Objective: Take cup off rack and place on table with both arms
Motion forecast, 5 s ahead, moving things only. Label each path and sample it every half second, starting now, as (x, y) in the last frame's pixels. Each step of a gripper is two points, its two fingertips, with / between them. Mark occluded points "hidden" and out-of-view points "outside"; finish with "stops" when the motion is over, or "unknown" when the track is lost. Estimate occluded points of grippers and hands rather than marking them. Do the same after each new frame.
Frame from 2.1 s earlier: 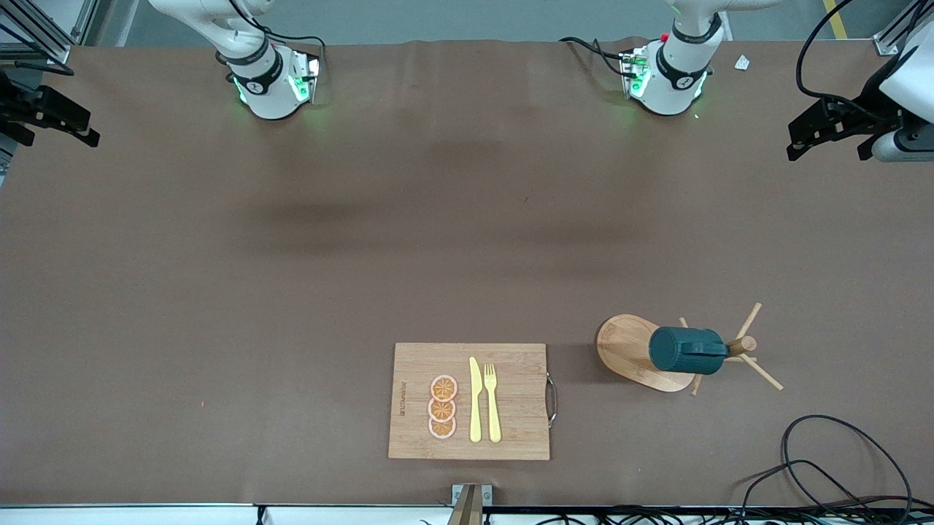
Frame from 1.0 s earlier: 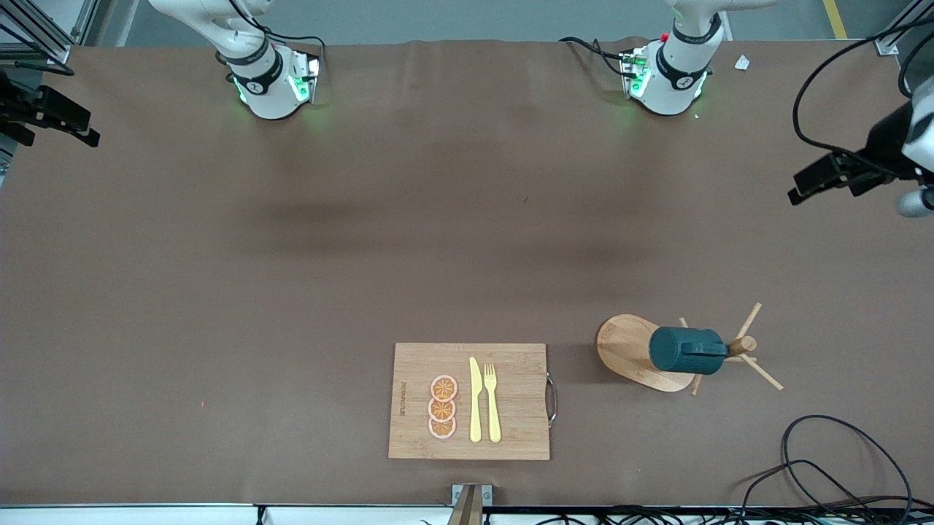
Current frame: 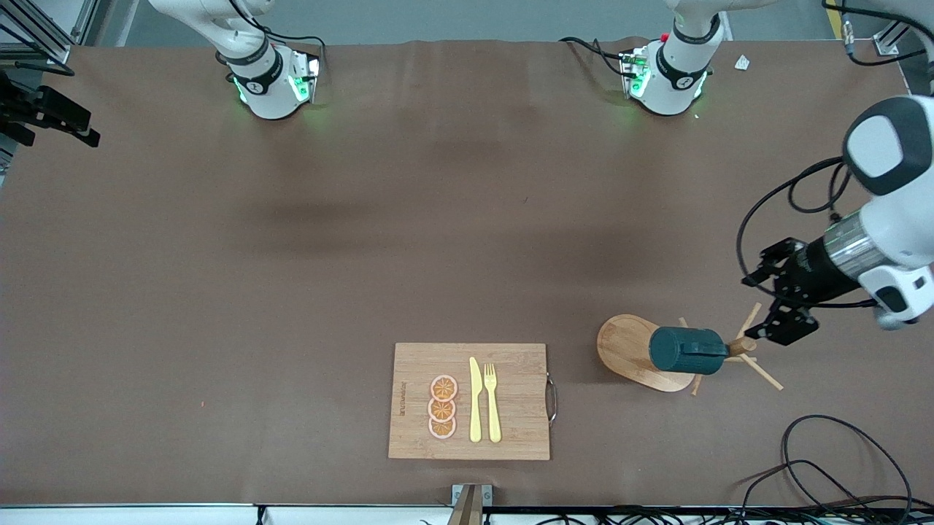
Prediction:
dark teal cup: (687, 350) (687, 350) (687, 350) (685, 349) (680, 346) (652, 332) (554, 291) (460, 264) (435, 265) (419, 273) (410, 277)
robot's left gripper: (748, 335)/(744, 287) (726, 353)/(711, 303) (699, 366)/(687, 318) (694, 369)/(682, 322) (687, 368)/(677, 328) (667, 355)/(660, 313) (542, 301)/(551, 263) (446, 272)/(468, 246) (414, 261)/(446, 249) (402, 268)/(435, 266) (394, 273)/(426, 277)
robot's right gripper: (35, 141)/(96, 141) (35, 141)/(96, 141) (35, 141)/(96, 141) (35, 141)/(96, 141) (35, 141)/(96, 142) (34, 141)/(95, 141) (33, 141)/(94, 141) (32, 144)/(92, 145) (31, 156)/(92, 158) (29, 167)/(89, 169) (22, 186)/(83, 188)

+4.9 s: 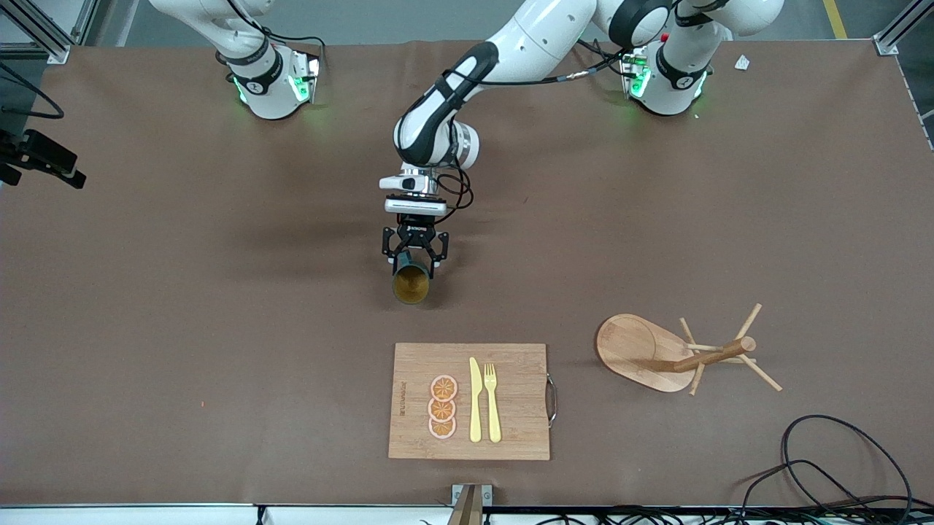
dark teal cup: (412, 280) (405, 266) (404, 265) (404, 265) (404, 265) (404, 265) (404, 265) (404, 265) (404, 265) (408, 265) (363, 269)
robot's left gripper: (396, 275)/(429, 278) (387, 261)/(425, 266) (377, 222)/(415, 220) (379, 189)/(417, 178) (436, 213)/(474, 187) (560, 279)/(601, 246) (655, 293)/(706, 267) (734, 292)/(794, 279) (777, 255)/(842, 250) (811, 220)/(876, 216) (799, 200)/(863, 196)
robot's right gripper: (21, 181)/(81, 184) (37, 201)/(95, 204) (75, 223)/(129, 224) (123, 254)/(172, 253) (168, 264)/(214, 260) (225, 263)/(271, 257) (286, 257)/(330, 252) (332, 251)/(374, 247) (360, 259)/(393, 256) (386, 266)/(391, 265) (379, 276)/(380, 275)

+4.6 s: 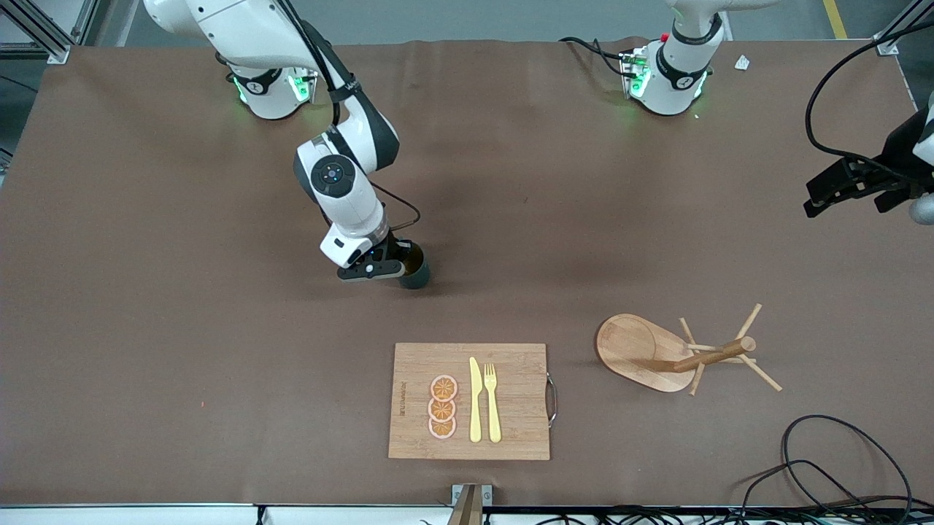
dark teal cup: (409, 265) (349, 270) (289, 274) (235, 269) (217, 268) stops
robot's left gripper: (810, 213)/(875, 208) (800, 197)/(863, 193) (799, 187)/(862, 181) (814, 182)/(881, 175) (813, 185)/(880, 177) (812, 185)/(878, 177) (801, 183)/(867, 178) (789, 178)/(853, 174) (787, 177)/(851, 173) (784, 174)/(847, 171) (778, 168)/(840, 166)
robot's right gripper: (390, 266)/(393, 266) (364, 280)/(365, 279) (270, 285)/(272, 284) (210, 281)/(212, 279) (198, 284)/(199, 282) (204, 282)/(205, 281) (195, 293)/(209, 272) (167, 289)/(199, 260) (133, 259)/(175, 244) (91, 227)/(140, 222) (54, 212)/(108, 209)

